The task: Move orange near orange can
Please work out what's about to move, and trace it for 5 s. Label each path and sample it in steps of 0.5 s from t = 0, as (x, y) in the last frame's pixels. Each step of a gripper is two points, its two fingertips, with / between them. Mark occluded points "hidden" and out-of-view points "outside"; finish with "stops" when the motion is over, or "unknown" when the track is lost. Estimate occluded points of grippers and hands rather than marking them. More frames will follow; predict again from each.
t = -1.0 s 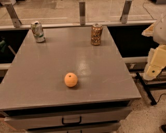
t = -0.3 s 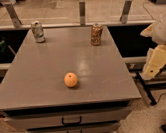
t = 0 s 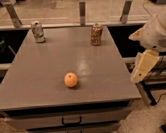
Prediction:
orange fruit: (71, 80) (71, 80) (71, 80) (71, 80) (71, 80) (71, 79) (72, 77) (78, 69) (85, 61) (96, 51) (105, 42)
robot gripper: (129, 38)/(134, 80) (109, 45)/(115, 87) (91, 52)/(96, 94) (79, 58)/(83, 99) (71, 63)/(74, 102) (70, 68)/(72, 95) (71, 72)/(71, 84) (77, 63)/(77, 76) (84, 55)/(85, 68) (95, 46)/(96, 58) (104, 37)/(104, 49)

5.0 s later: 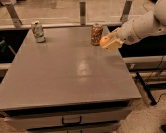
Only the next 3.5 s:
orange fruit: (105, 42) (107, 41) (107, 40) (106, 41) (104, 42) (103, 44) (103, 45) (103, 45)
robot gripper: (104, 37)/(104, 49) (106, 36)/(105, 47) (106, 36)/(105, 46) (106, 36)/(104, 47) (108, 34)/(103, 50) (110, 33)/(102, 54) (120, 25)/(110, 52) (133, 14)/(122, 47)

